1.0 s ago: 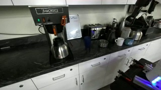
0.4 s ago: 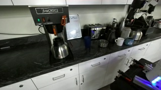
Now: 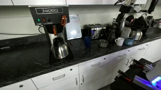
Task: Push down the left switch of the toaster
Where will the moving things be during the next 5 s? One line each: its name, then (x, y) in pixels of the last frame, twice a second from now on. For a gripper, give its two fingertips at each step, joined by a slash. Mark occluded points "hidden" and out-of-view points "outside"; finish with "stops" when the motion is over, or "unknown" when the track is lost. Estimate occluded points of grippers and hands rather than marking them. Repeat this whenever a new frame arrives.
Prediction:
gripper: (118, 23)/(116, 25) (116, 23)/(114, 25) (115, 23)/(112, 25) (108, 25)/(104, 27) (104, 26)/(100, 28) (104, 26)/(100, 28) (104, 26)/(99, 28) (100, 27)/(95, 28) (100, 28)/(94, 28) (97, 28)/(94, 28) (95, 28)/(94, 28)

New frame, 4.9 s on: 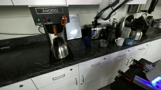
black toaster lever: (94, 30) (94, 30) (94, 31) (94, 32) (94, 34) stops
gripper: (95, 28)/(94, 28) (94, 28)/(94, 28) (95, 30)/(95, 30) (95, 31)/(95, 31) (94, 33)/(94, 33) (94, 34)/(94, 34) (94, 34)/(94, 34) (94, 34)/(94, 34) (94, 34)/(94, 34) (94, 34)/(94, 34) (95, 32)/(95, 32)

